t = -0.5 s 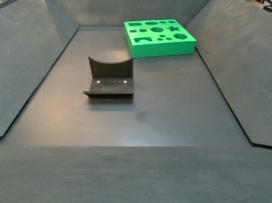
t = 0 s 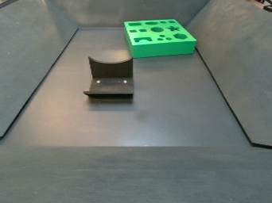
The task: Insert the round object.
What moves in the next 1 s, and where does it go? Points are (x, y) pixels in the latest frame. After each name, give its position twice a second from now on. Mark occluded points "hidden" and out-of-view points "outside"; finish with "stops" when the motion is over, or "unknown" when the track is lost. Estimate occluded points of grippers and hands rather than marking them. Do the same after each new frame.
purple cylinder: hidden (160, 4) (159, 14)

